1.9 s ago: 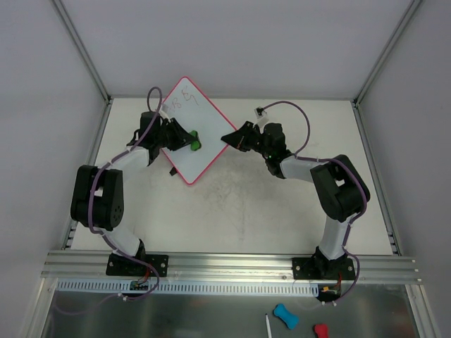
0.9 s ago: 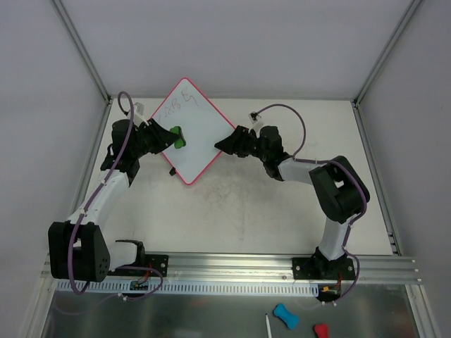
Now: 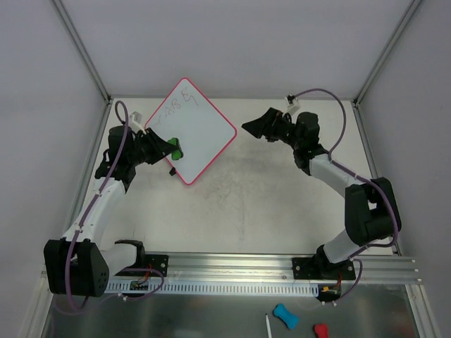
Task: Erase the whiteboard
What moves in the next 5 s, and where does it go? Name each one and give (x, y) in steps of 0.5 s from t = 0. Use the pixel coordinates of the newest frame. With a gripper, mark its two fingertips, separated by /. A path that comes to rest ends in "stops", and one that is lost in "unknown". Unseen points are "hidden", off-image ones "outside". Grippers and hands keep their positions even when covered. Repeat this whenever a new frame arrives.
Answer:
green eraser: (175, 149) (170, 150) (170, 145) (170, 145) (170, 145) (172, 134) (184, 121) (195, 109) (197, 104) (183, 98) (178, 95)
robot's left gripper: (172, 148)/(175, 146) (166, 149)/(169, 147) (166, 145)/(169, 143) (168, 143)/(171, 141) (166, 144)/(169, 142) (169, 136)/(172, 135) (176, 117)/(179, 115) (195, 104)/(198, 104) (197, 103)/(201, 103) (183, 98)/(186, 96) (175, 96)/(178, 95)
robot's right gripper: (243, 125)/(254, 127) (239, 116)/(251, 118) (233, 110)/(242, 113) (221, 115)/(230, 118) (218, 121)/(225, 123) (217, 124)/(218, 125) stops

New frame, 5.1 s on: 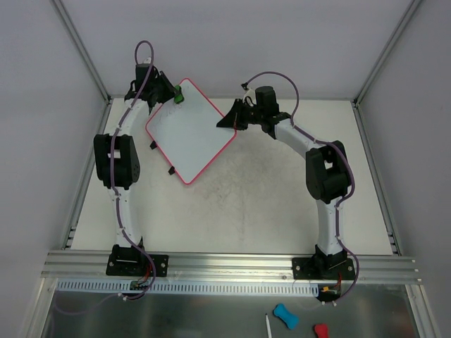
green eraser: (178, 94) (190, 85) (180, 95) (167, 113) (158, 125) (164, 117) (170, 109) (160, 118) (153, 128) (154, 129) (175, 116)
robot's left gripper: (176, 94)/(179, 92) (189, 85)/(192, 84) (177, 97)/(180, 95) (166, 115)/(168, 113) (155, 127)/(157, 124) (173, 109)/(176, 107) (187, 100)/(190, 98) (154, 123)/(155, 121) (149, 132)/(150, 129) (150, 131)/(151, 128) (175, 116)/(176, 114)

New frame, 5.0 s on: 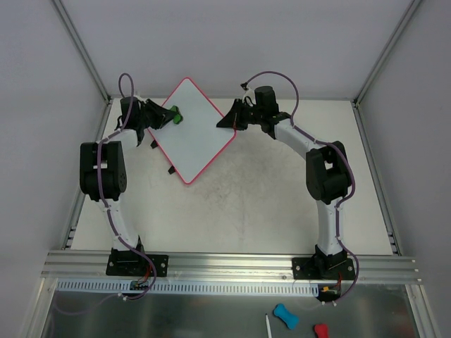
green eraser: (176, 115) (169, 124) (163, 133) (168, 129) (184, 119) (190, 116) (186, 124) (181, 122) (177, 126) (168, 152) (163, 173)
robot's left gripper: (175, 117)/(176, 114) (165, 128)/(166, 125) (159, 136)/(160, 133) (161, 134)/(162, 131) (185, 117)/(188, 116) (188, 115)/(191, 114) (182, 123)/(186, 122) (178, 121)/(181, 120) (173, 125)/(178, 124) (162, 153)/(166, 152) (155, 180)/(161, 177)
robot's right gripper: (218, 126)/(218, 126) (218, 126)/(218, 126) (218, 126)/(218, 126) (218, 126)/(218, 126) (218, 126)/(218, 126) (218, 126)/(218, 126) (218, 126)/(218, 126) (214, 125)/(224, 128) (221, 123)/(234, 125) (243, 121)/(259, 121) (254, 131)/(272, 133)

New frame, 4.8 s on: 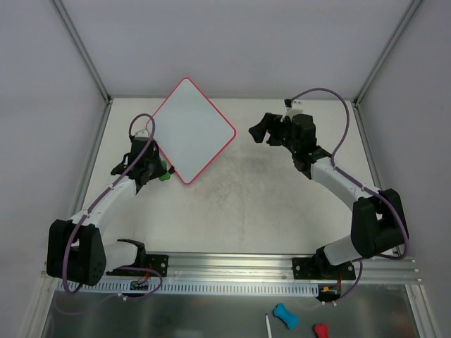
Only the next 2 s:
green eraser: (163, 170) (161, 175) (159, 180) (158, 184) hidden
robot's left gripper: (159, 169)/(163, 168) (153, 182)/(164, 178) (151, 180)/(165, 175) (148, 181)/(170, 174) (147, 180)/(169, 174)
robot's right gripper: (251, 129)/(268, 130) (254, 132)/(273, 134) (259, 142)/(279, 143) (279, 173)/(302, 172) (280, 180)/(302, 179)

